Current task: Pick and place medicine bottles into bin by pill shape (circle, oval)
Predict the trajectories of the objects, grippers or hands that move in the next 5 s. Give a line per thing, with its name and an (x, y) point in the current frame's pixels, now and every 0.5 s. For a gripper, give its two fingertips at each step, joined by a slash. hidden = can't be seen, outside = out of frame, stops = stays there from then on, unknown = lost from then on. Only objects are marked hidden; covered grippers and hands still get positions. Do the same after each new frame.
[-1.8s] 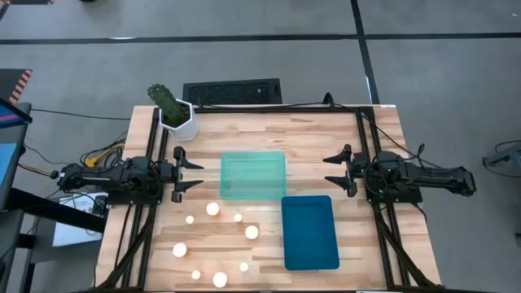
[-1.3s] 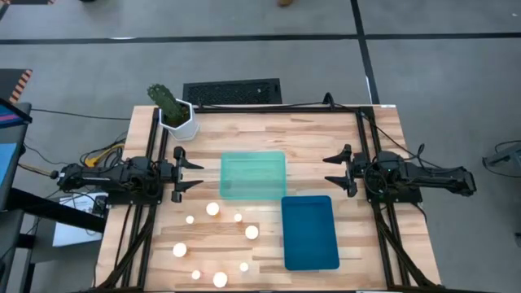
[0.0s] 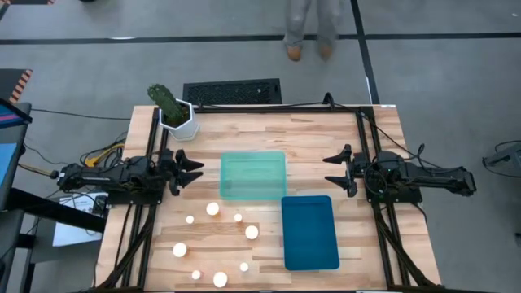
robot's left gripper: (204, 165)/(203, 173) (201, 155)/(202, 159) (199, 150)/(199, 151) (187, 140)/(183, 143) (193, 150)/(192, 157) (189, 185)/(191, 198) (186, 207)/(188, 220) (190, 210)/(193, 223) (190, 213)/(193, 225) stops
robot's right gripper: (324, 178)/(323, 162) (325, 176)/(323, 163) (326, 172)/(323, 167) (342, 155)/(333, 150) (331, 153)/(329, 142) (319, 160)/(318, 148) stops

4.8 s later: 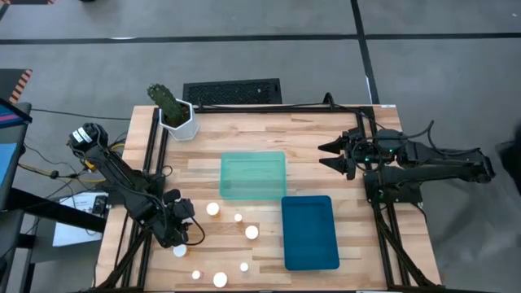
robot's left gripper: (190, 215)/(192, 224) (190, 214)/(192, 226) (191, 217)/(192, 224) (195, 218)/(197, 223) (214, 181)/(218, 186) (234, 155)/(237, 160) (265, 152)/(267, 157) (273, 157)/(275, 163) (272, 162)/(273, 167) (272, 160)/(273, 166) (274, 156)/(277, 167)

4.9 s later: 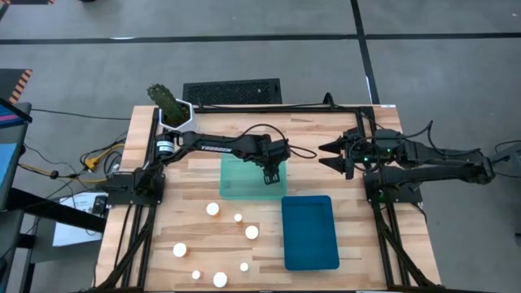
small amber medicine bottle: (238, 219) (238, 219) (238, 219) (238, 219) hidden hidden hidden hidden hidden hidden (246, 188)
robot's left gripper: (273, 158)/(275, 167) (270, 156)/(272, 167) (241, 159)/(243, 172) (239, 198)/(238, 212) (242, 211)/(241, 224) (242, 213)/(240, 226) (241, 216)/(239, 226) (242, 216)/(241, 224) (242, 217)/(241, 223) (239, 212)/(239, 218) (249, 183)/(250, 190)

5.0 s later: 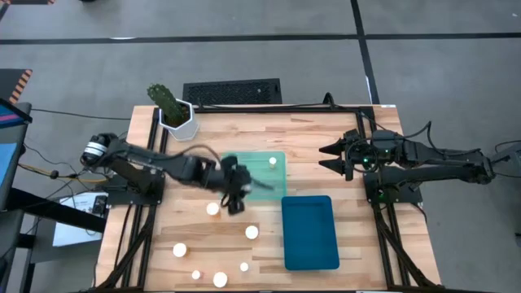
small amber medicine bottle: (246, 188) hidden hidden hidden hidden hidden hidden hidden hidden hidden (260, 162)
robot's left gripper: (249, 183)/(250, 190) (257, 154)/(259, 160) (263, 157)/(264, 162) (263, 161)/(264, 167) (262, 161)/(263, 166) (262, 159)/(263, 165) (262, 159)/(264, 165) (262, 157)/(264, 167) (261, 164)/(261, 178) (248, 212)/(249, 228) (255, 252)/(255, 270)

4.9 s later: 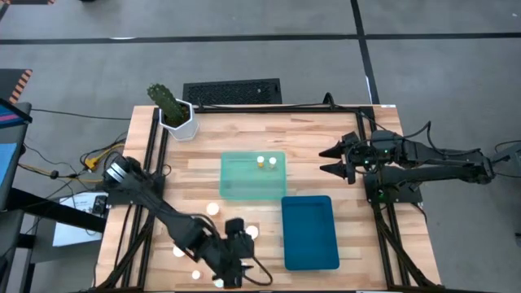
robot's left gripper: (253, 247)/(253, 266) (254, 259)/(253, 276) (247, 258)/(247, 274) (247, 259)/(246, 274) (246, 260)/(246, 273) (246, 263)/(245, 273) (246, 264)/(245, 271) (247, 260)/(247, 267) (245, 194)/(247, 201) (249, 156)/(251, 162) (246, 156)/(247, 162)

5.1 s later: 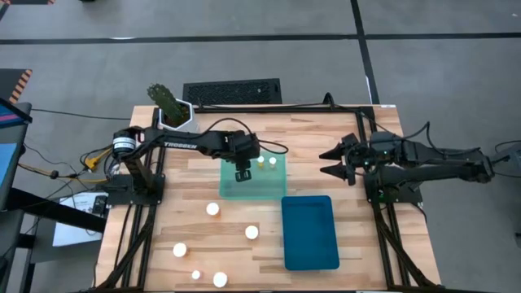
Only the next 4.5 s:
robot's left gripper: (248, 157)/(249, 162) (249, 158)/(249, 164) (248, 158)/(249, 165) (247, 153)/(249, 163) (232, 172)/(234, 183) (213, 242)/(210, 257) (205, 270)/(201, 291) (200, 266)/(199, 286) (196, 268)/(194, 286) (197, 269)/(195, 281)

